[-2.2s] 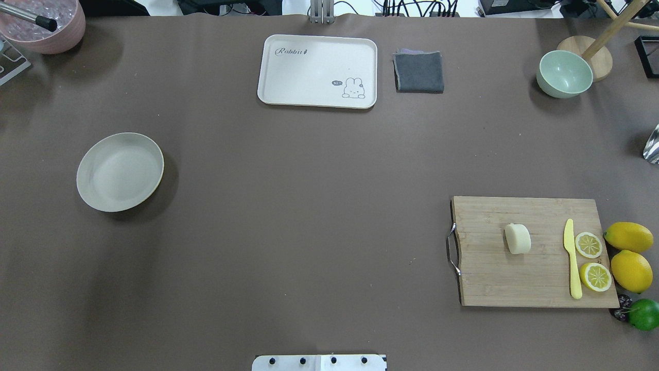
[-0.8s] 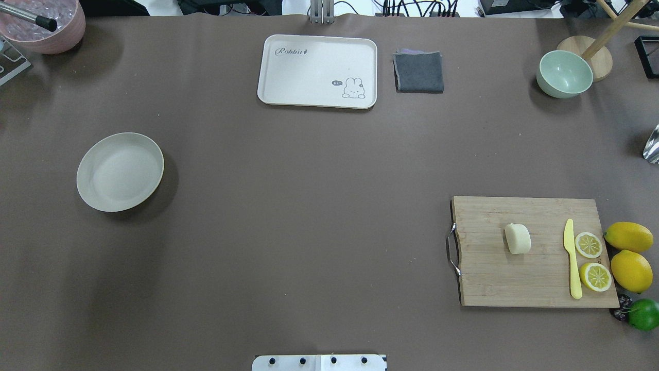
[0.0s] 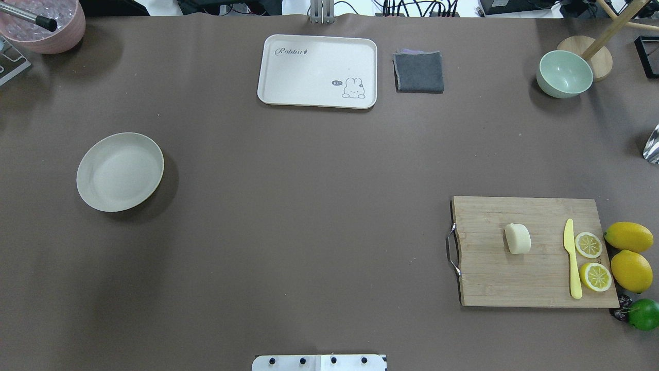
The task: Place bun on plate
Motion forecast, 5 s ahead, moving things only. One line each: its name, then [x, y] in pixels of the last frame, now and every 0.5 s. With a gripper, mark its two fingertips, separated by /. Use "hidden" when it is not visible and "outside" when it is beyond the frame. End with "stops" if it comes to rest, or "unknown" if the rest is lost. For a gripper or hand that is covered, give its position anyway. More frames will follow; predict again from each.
round white plate: [120, 172] [120, 172] [120, 172] [120, 172] [120, 172] [120, 172] [120, 172] [120, 172] [120, 173] [139, 161] [215, 149]
robot's left gripper: outside outside outside outside outside [8, 125]/[42, 129] [55, 151]/[86, 159] [68, 159]/[94, 166] [83, 168]/[86, 169] [91, 154]/[92, 154] [180, 147]/[181, 147]

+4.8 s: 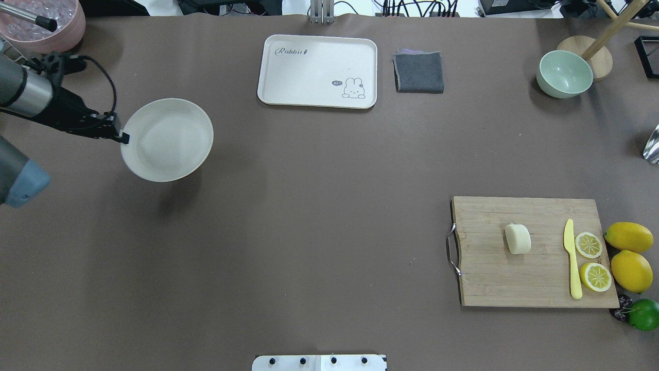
round white plate: [167, 140] [265, 158] [313, 187] [326, 199] stops
white steamed bun: [518, 239] [518, 239] [518, 239] [518, 239] [518, 239] [518, 239] [518, 239] [518, 239] [518, 240] [513, 240] [400, 195]
robot's left gripper: [127, 140]/[128, 140] [225, 159]/[227, 158] [274, 191]/[276, 191] [275, 200]/[293, 197] [216, 165]/[254, 159] [130, 133]/[169, 134] [57, 118]/[96, 124] [51, 116]/[90, 123] stops
robot's right gripper: outside outside outside outside [645, 160]/outside [584, 189]/[626, 185] [526, 211]/[566, 210] [491, 222]/[528, 221] [500, 237]/[526, 236] [490, 233]/[497, 233] [388, 188]/[394, 188]

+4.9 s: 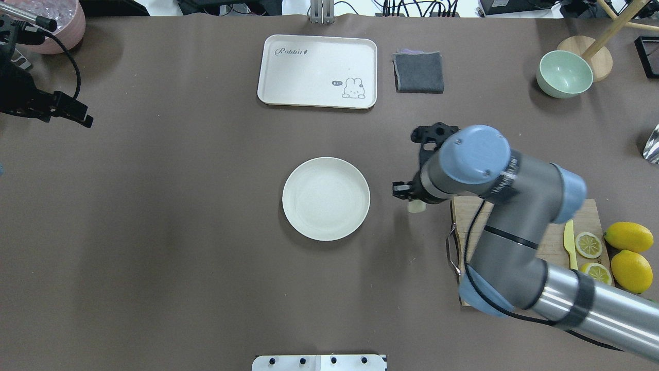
white steamed bun: [416, 198] [342, 184] [335, 191] [353, 187] stops
robot's left gripper: [50, 116]/[89, 123] [50, 118]/[89, 124] [49, 119]/[89, 125] [41, 116]/[82, 121] outside outside outside outside outside outside outside
robot's right gripper: [412, 198]/[419, 197] [335, 179]/[339, 179] [312, 187]/[339, 189] [306, 180]/[345, 182] [347, 137]/[386, 138] [446, 103]/[489, 98] [583, 118]/[628, 111] outside outside outside outside

